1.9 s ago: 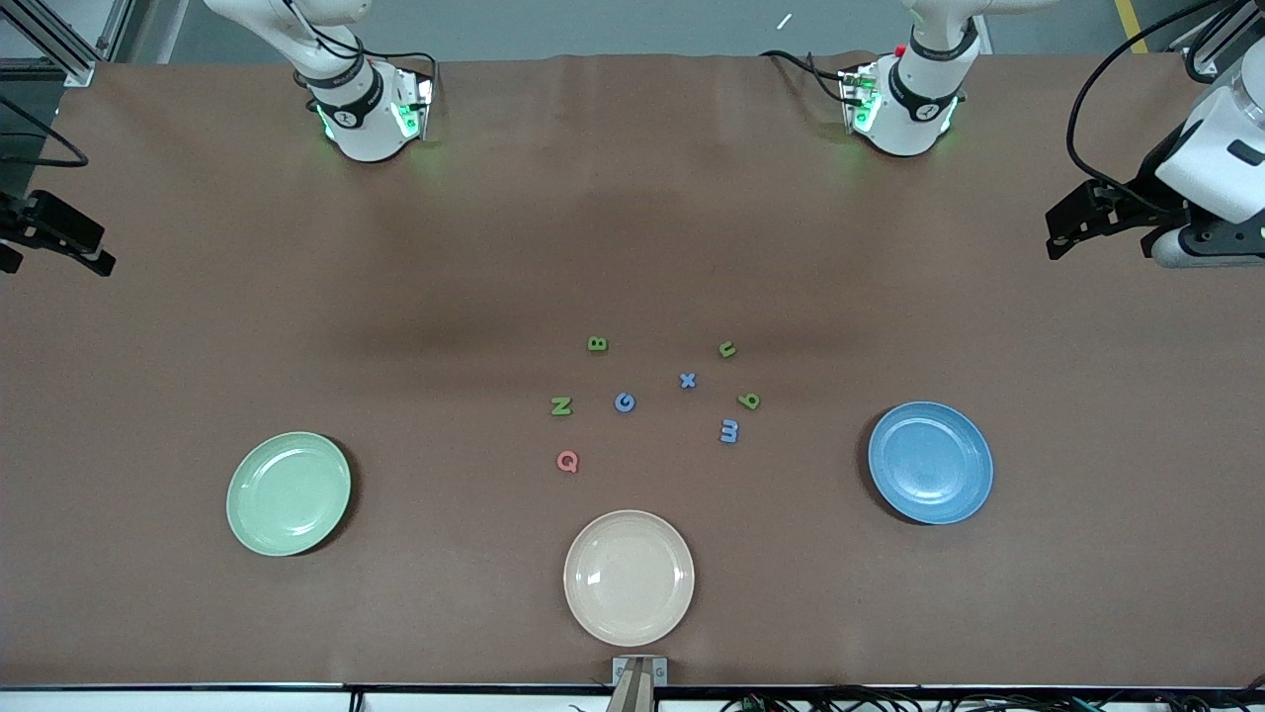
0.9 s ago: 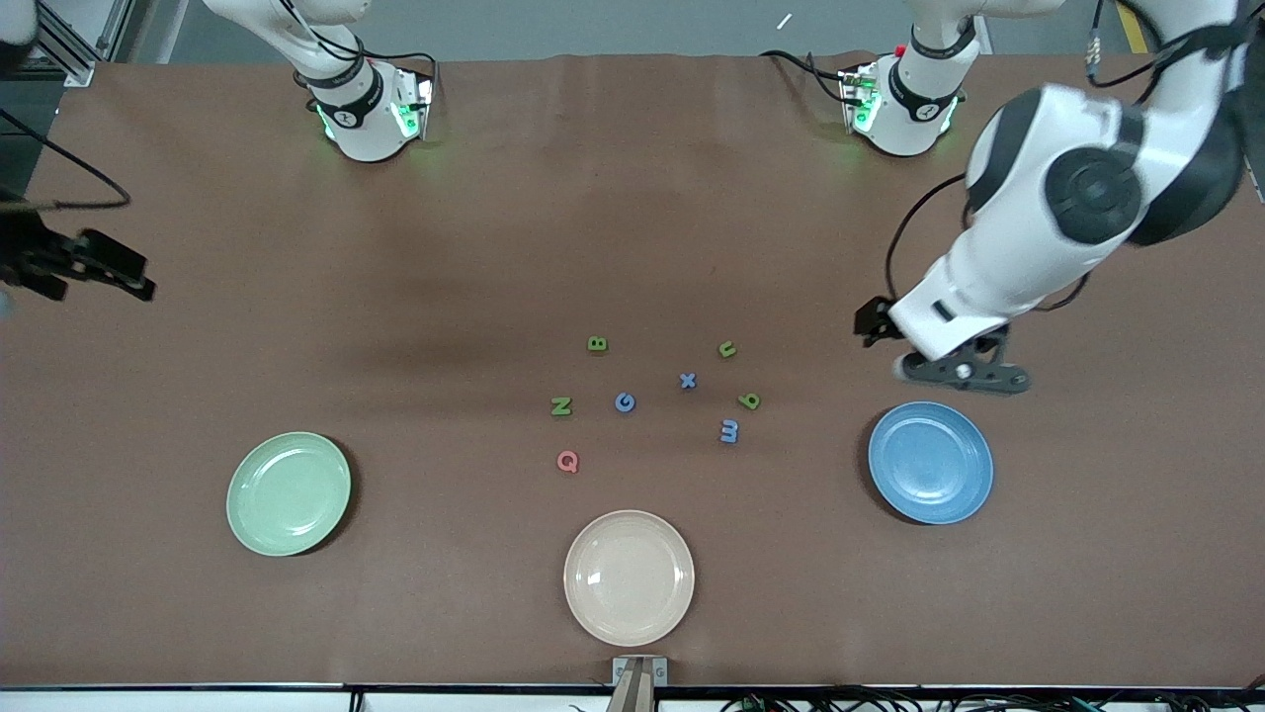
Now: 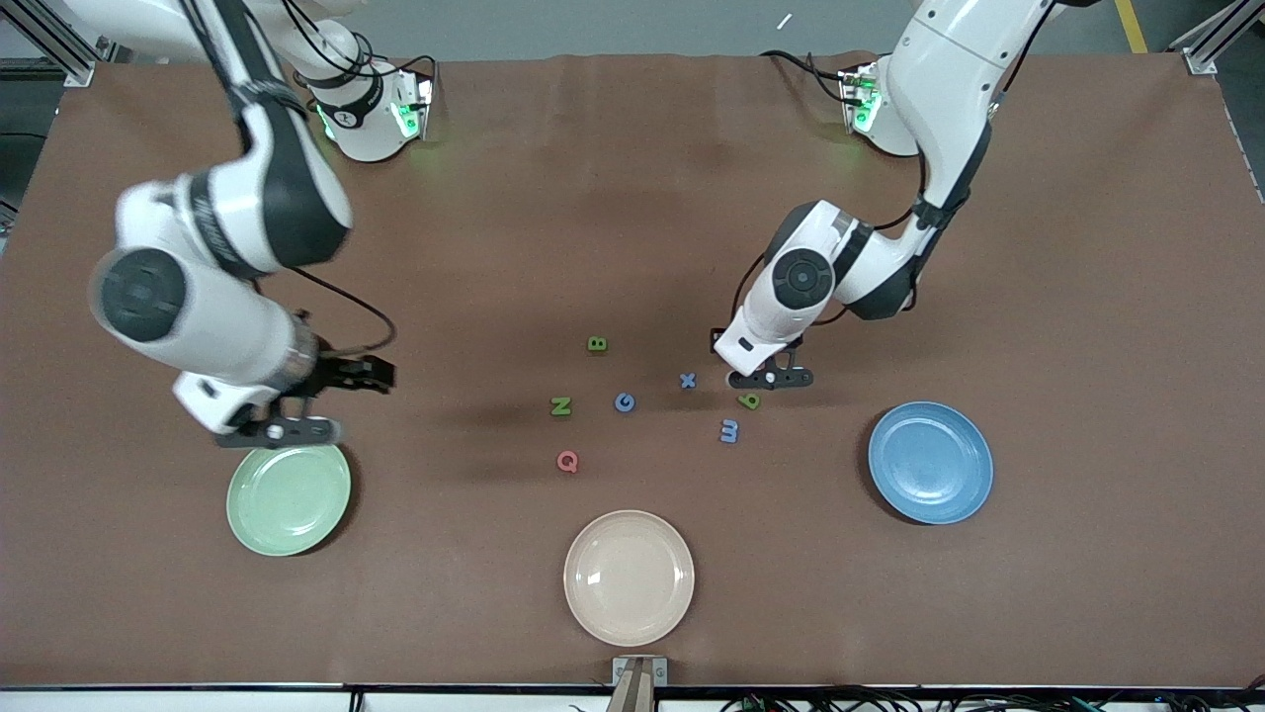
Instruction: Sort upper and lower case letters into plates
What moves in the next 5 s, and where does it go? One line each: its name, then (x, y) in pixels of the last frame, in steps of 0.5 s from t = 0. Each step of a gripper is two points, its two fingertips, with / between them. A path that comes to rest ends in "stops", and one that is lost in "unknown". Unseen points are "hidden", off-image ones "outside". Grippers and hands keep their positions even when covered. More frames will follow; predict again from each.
green letter N: (559, 405) (559, 405) hidden hidden (559, 405) hidden hidden hidden hidden (318, 502) hidden
robot's left gripper: (729, 348)/(768, 346) (718, 349)/(748, 337) (719, 352)/(738, 344) (747, 375)/(760, 369) (863, 446)/(878, 442) (913, 461)/(948, 456) (815, 457)/(864, 439) (739, 425)/(770, 402) (745, 414)/(770, 393) (747, 406)/(758, 396) (762, 412)/(774, 403)
robot's right gripper: (315, 390)/(381, 386) (446, 408)/(502, 413) (506, 407)/(557, 415) (528, 407)/(578, 414) (542, 402)/(582, 407) (553, 405)/(572, 407) (519, 423)/(538, 425) (400, 465)/(421, 464) (303, 487)/(324, 480) (283, 498)/(324, 484) (343, 471)/(391, 457)

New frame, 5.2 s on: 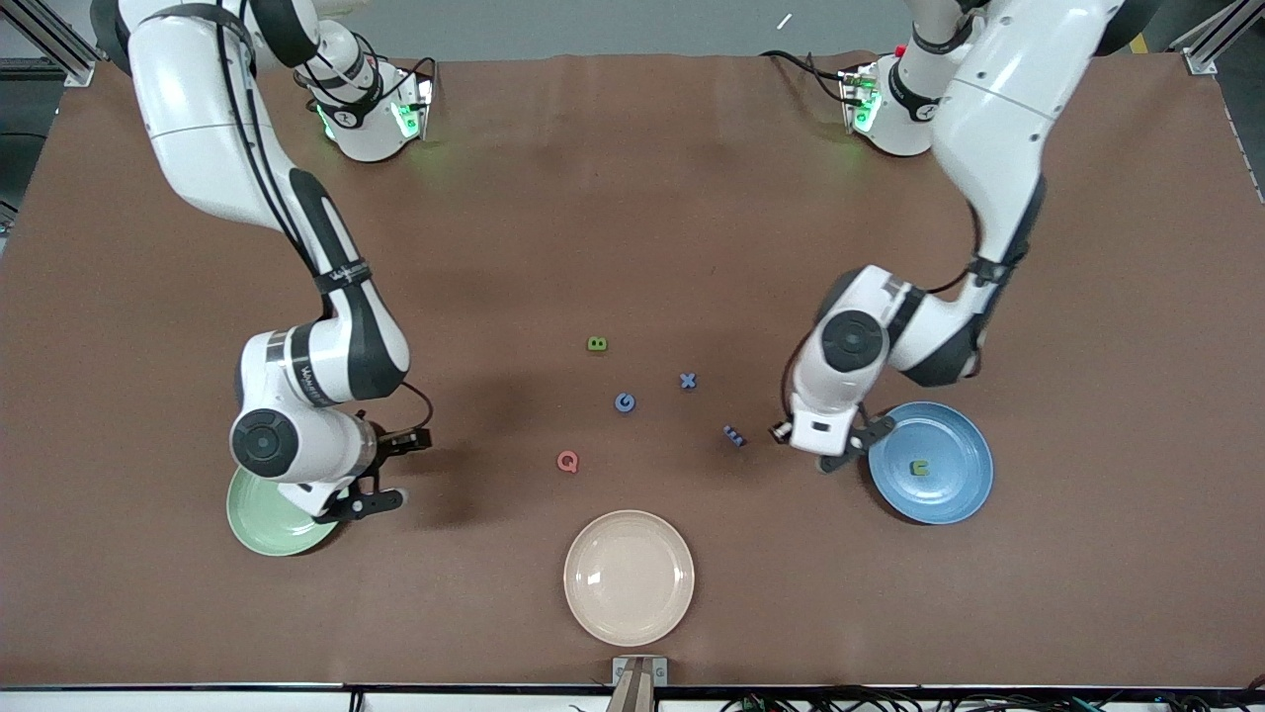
green letter B: (597, 344) (597, 344) (597, 344) (597, 344) hidden hidden hidden hidden (298, 492) hidden (298, 492)
robot's left gripper: (795, 428)/(807, 420) (923, 460)/(938, 455) (937, 459)/(988, 451) (938, 457)/(996, 449) (887, 450)/(947, 443) (766, 436)/(814, 416) (730, 442)/(759, 419) (732, 439)/(750, 424) (765, 459)/(769, 455) (888, 481)/(893, 478) (903, 444)/(923, 430)
robot's right gripper: (371, 454)/(419, 444) (483, 400)/(532, 396) (560, 353)/(605, 356) (573, 341)/(616, 344) (583, 342)/(608, 344) (570, 355)/(588, 357) (430, 445)/(451, 443) (288, 479)/(311, 472) (267, 502)/(309, 487) (310, 506)/(362, 491) (421, 461)/(470, 453)

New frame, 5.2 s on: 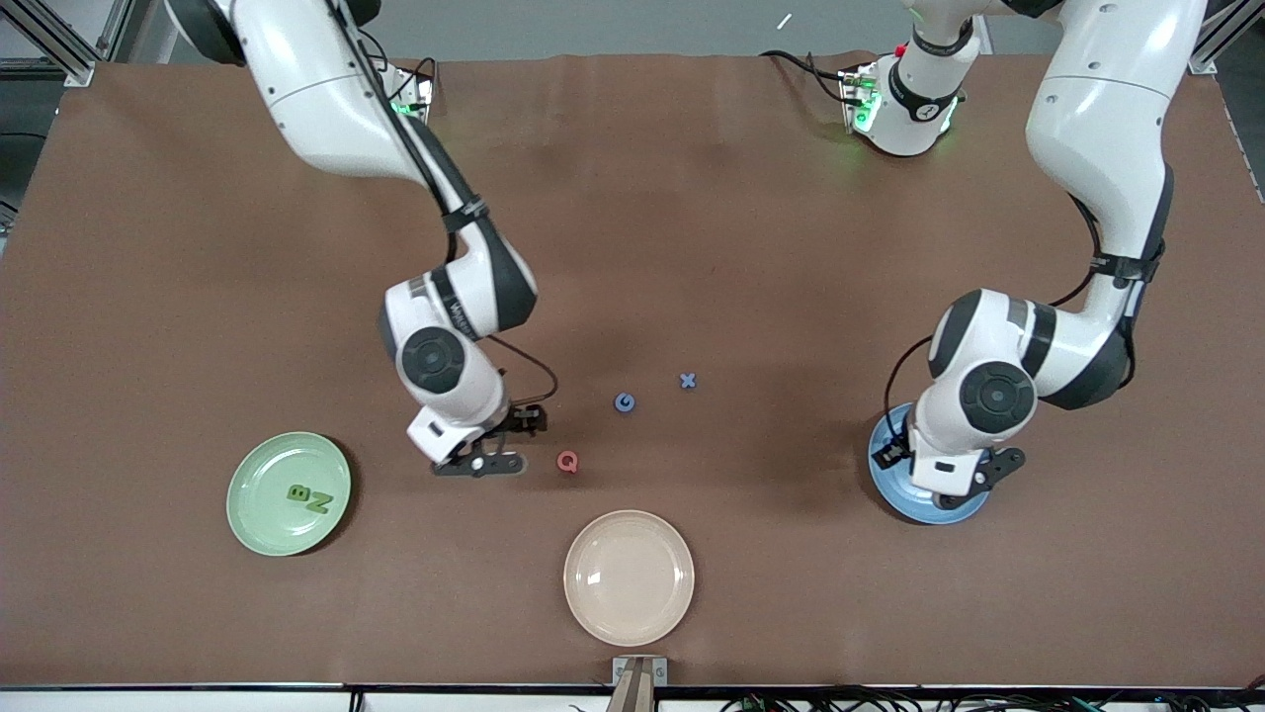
robot's left gripper: (893, 448)/(930, 424) (753, 405)/(802, 381) (675, 377)/(718, 367) (677, 380)/(706, 373) (682, 376)/(704, 371) (691, 382)/(705, 378) (762, 456)/(777, 451) (853, 489)/(869, 486) (913, 498)/(930, 496) (944, 493)/(961, 493) (961, 488)/(978, 489)
robot's right gripper: (478, 434)/(527, 432) (556, 400)/(604, 404) (583, 394)/(629, 400) (587, 395)/(632, 400) (588, 395)/(633, 400) (587, 396)/(632, 401) (590, 396)/(635, 401) (603, 398)/(648, 400) (603, 403)/(644, 404) (615, 406)/(637, 406) (608, 416)/(627, 416)

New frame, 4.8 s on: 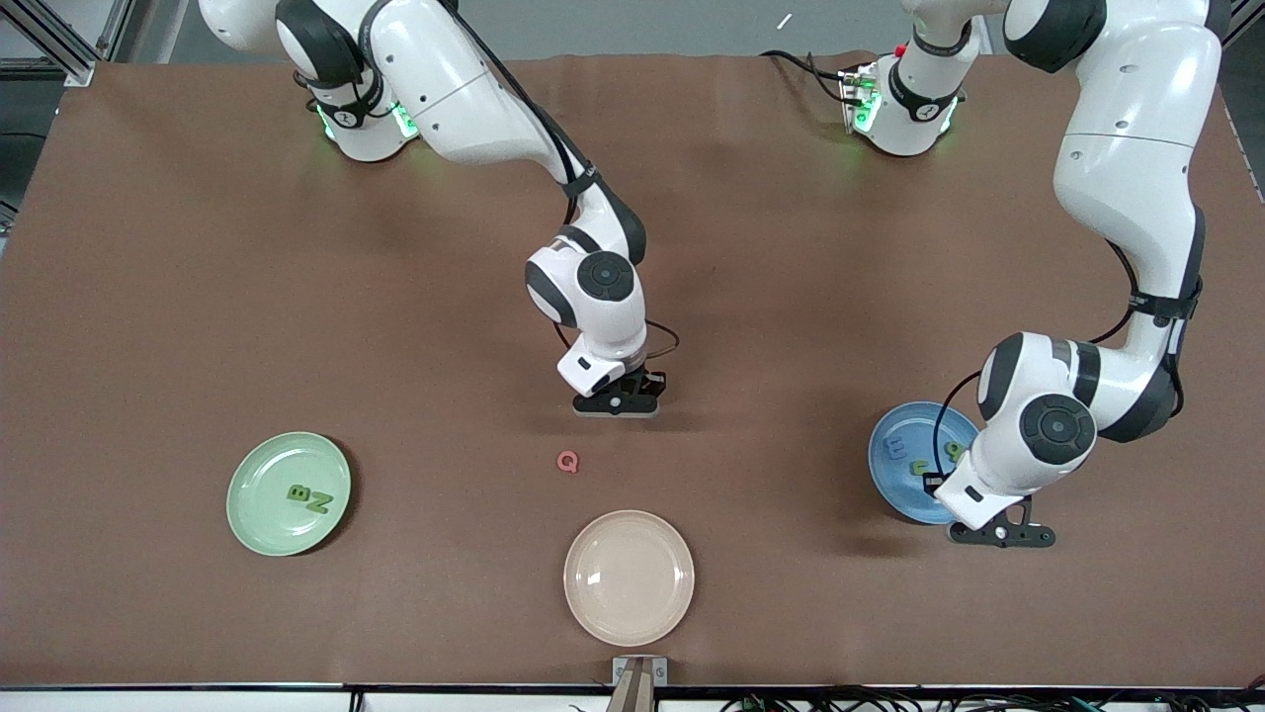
robot's left gripper: (950, 490)/(967, 490) (951, 485)/(968, 485) (931, 480)/(976, 481) (987, 459)/(1061, 459) (1034, 384)/(1115, 377) (1085, 297)/(1173, 284) (1113, 251)/(1203, 241) (1096, 245)/(1186, 239) (1063, 249)/(1151, 246) (1062, 248)/(1150, 245) (1065, 262)/(1152, 259)
robot's right gripper: (617, 407)/(636, 407) (546, 453)/(566, 453) (381, 493)/(403, 490) (291, 486)/(313, 480) (273, 473)/(296, 465) (298, 495)/(345, 477) (410, 488)/(459, 481) (507, 467)/(555, 467) (542, 459)/(588, 461) (548, 461)/(588, 462) (556, 465)/(576, 466)

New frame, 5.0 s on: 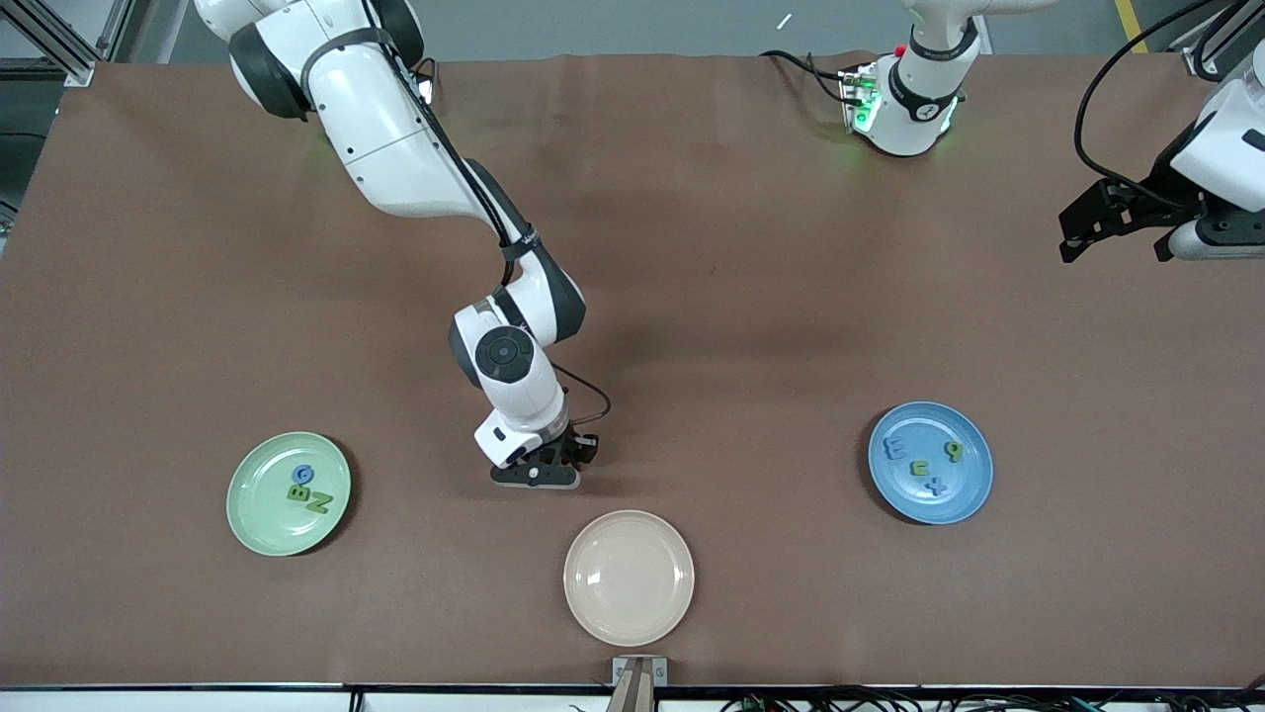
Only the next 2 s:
robot's right gripper: (556, 465)/(576, 465) (499, 485)/(519, 486) (360, 515)/(382, 510) (235, 515)/(257, 506) (244, 503)/(280, 486)

